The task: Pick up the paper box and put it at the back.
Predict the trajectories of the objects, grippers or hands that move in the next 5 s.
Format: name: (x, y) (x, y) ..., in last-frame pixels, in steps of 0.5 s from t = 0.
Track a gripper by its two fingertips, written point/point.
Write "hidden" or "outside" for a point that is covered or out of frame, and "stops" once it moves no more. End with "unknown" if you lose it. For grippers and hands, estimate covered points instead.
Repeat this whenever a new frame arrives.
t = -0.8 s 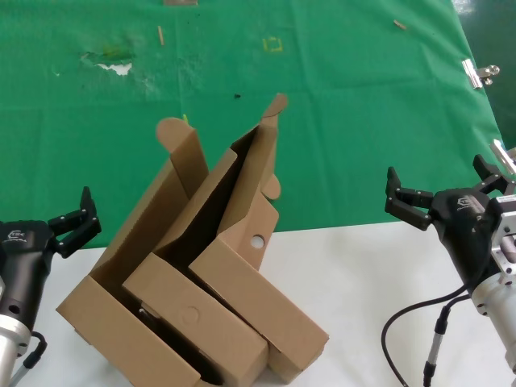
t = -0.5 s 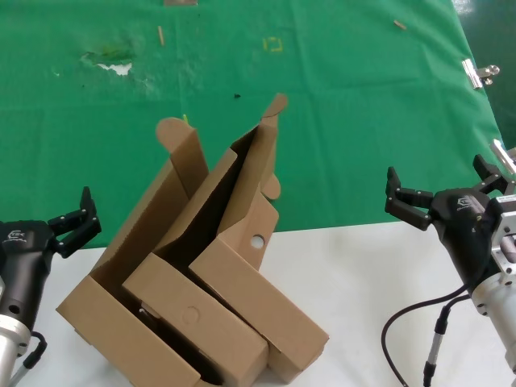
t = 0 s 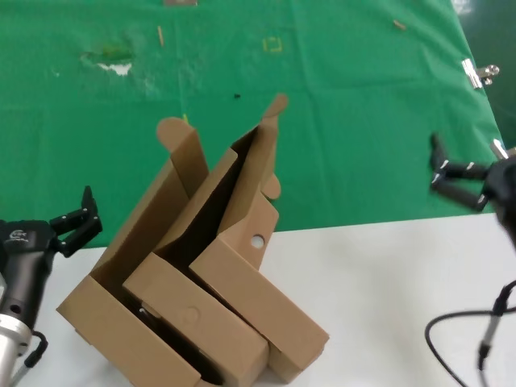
brown paper box: (256, 254) (256, 254) (256, 254) (255, 254) (270, 239) (299, 197) (358, 128) (396, 103) (373, 117) (350, 132) (350, 134)
robot's left gripper: outside/(82, 191) outside/(75, 187) (17, 183)/(60, 182) (30, 181)/(48, 180) (36, 180)/(42, 180) stops
robot's right gripper: (428, 147)/outside (359, 345)/(380, 257) outside/(316, 304) outside/(286, 329) outside/(282, 343) (285, 350)/(287, 334) (362, 232)/(363, 227) (384, 197)/(384, 193) (365, 206)/(365, 202) (355, 215)/(355, 199) (369, 199)/(379, 153)

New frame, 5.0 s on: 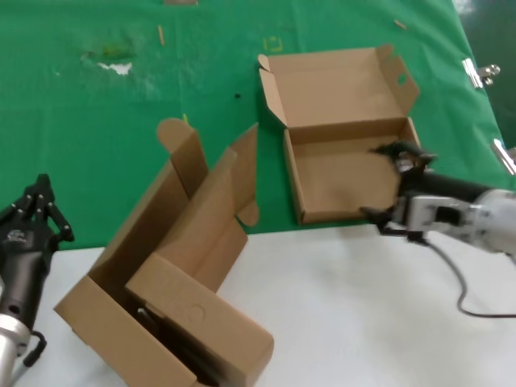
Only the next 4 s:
robot's left gripper: (36, 180)/(42, 180) (36, 180)/(43, 180) (31, 182)/(49, 181) (23, 184)/(58, 183) (23, 185)/(59, 184) (31, 184)/(54, 184) (31, 185)/(55, 185) (17, 188)/(68, 187) (2, 193)/(79, 192)
robot's right gripper: (369, 199)/(379, 153) (416, 151)/(465, 77) (400, 155)/(469, 78) (391, 152)/(471, 87) (389, 152)/(475, 103) (391, 158)/(478, 127) (393, 168)/(479, 153) stops

